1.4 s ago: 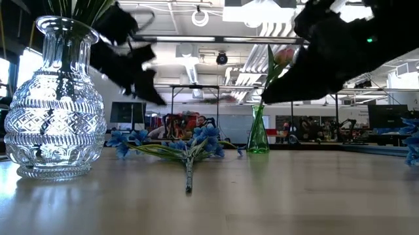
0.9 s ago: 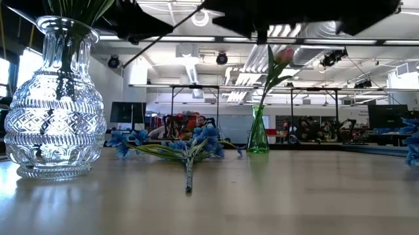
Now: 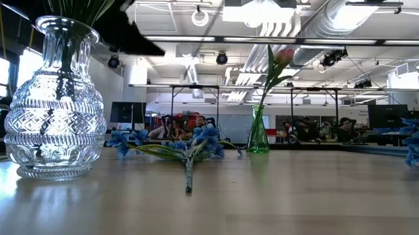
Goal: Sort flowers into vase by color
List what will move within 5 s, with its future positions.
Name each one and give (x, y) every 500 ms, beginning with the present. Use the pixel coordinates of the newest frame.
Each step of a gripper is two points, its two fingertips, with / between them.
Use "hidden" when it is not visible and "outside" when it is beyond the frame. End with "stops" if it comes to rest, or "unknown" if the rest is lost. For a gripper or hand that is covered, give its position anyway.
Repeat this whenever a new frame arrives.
pink tulip: (208, 29) (228, 38) (247, 46) (261, 49) (265, 50) (263, 72) (260, 83) (258, 90) stops
robot's left gripper: (163, 55)/(164, 55) (149, 78)/(151, 78) (146, 84)/(147, 84) (145, 84)/(147, 84) (145, 84)/(147, 84) (145, 84)/(147, 84) (145, 85)/(147, 85) (132, 99)/(134, 99) (111, 111)/(113, 111) (112, 109)/(114, 109) (113, 105)/(116, 106)
robot's right gripper: outside (270, 7)/(270, 7) (258, 34)/(258, 35) (262, 26)/(262, 26) (265, 33)/(265, 33) (262, 43)/(268, 44) (267, 22)/(276, 26) (258, 10)/(262, 22) (216, 101)/(225, 111) (191, 146)/(205, 146) (185, 145)/(208, 147)

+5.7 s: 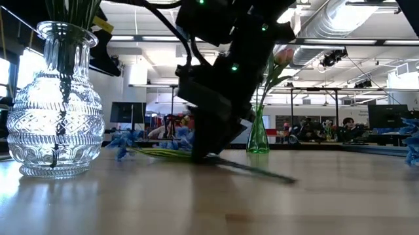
blue flower bunch: (185, 153) (222, 150) (222, 147) (219, 144) hidden hidden hidden hidden hidden (74, 23) (75, 23)
robot's right gripper: (199, 164)/(212, 160) (233, 158)/(237, 152) (232, 176)/(235, 173) (220, 77)/(220, 78) outside outside outside outside outside outside outside

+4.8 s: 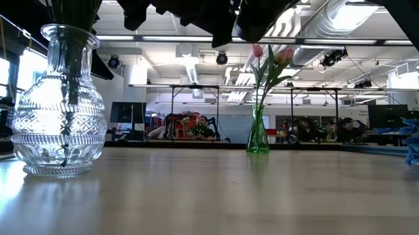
robot's left gripper: (110, 77)/(112, 77) (110, 77)/(112, 77) (109, 79)/(111, 78) (105, 82)/(108, 82) (97, 88)/(100, 88) stops
robot's right gripper: outside outside outside (214, 26)/(201, 54) (307, 99)/(300, 109) (411, 104)/(411, 112) outside outside outside/(391, 98) outside outside

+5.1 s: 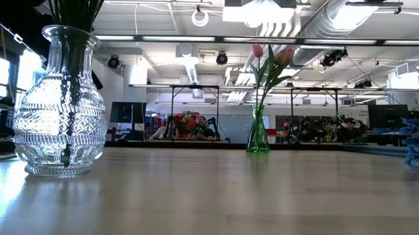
robot's right gripper: outside outside outside/(318, 29) (379, 76)/(381, 94) outside (373, 36)/(355, 63) outside outside outside outside (310, 1)/(316, 12)

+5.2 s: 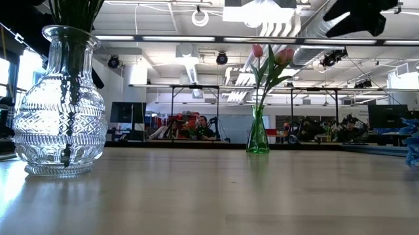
blue flower bunch: (413, 142) (413, 142) (413, 142) (413, 142) (413, 142) (413, 142) (413, 142) (413, 142) (413, 142) (411, 142) (379, 119)
robot's right gripper: (323, 19)/(326, 34) outside outside outside (328, 21)/(322, 35) outside outside outside outside outside outside

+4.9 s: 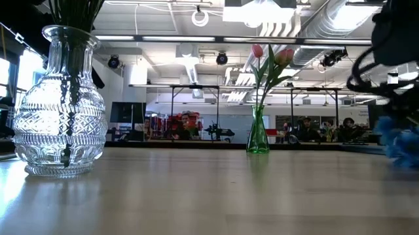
blue flower bunch: (405, 140) (279, 34) (222, 13) (211, 12) (210, 13) (209, 17) (203, 18) (195, 20) (128, 11) hidden hidden
robot's left gripper: (100, 86)/(103, 86) (120, 29)/(122, 27) outside outside outside outside outside outside outside outside outside
robot's right gripper: outside (258, 17)/(258, 18) outside outside outside outside outside outside outside outside outside

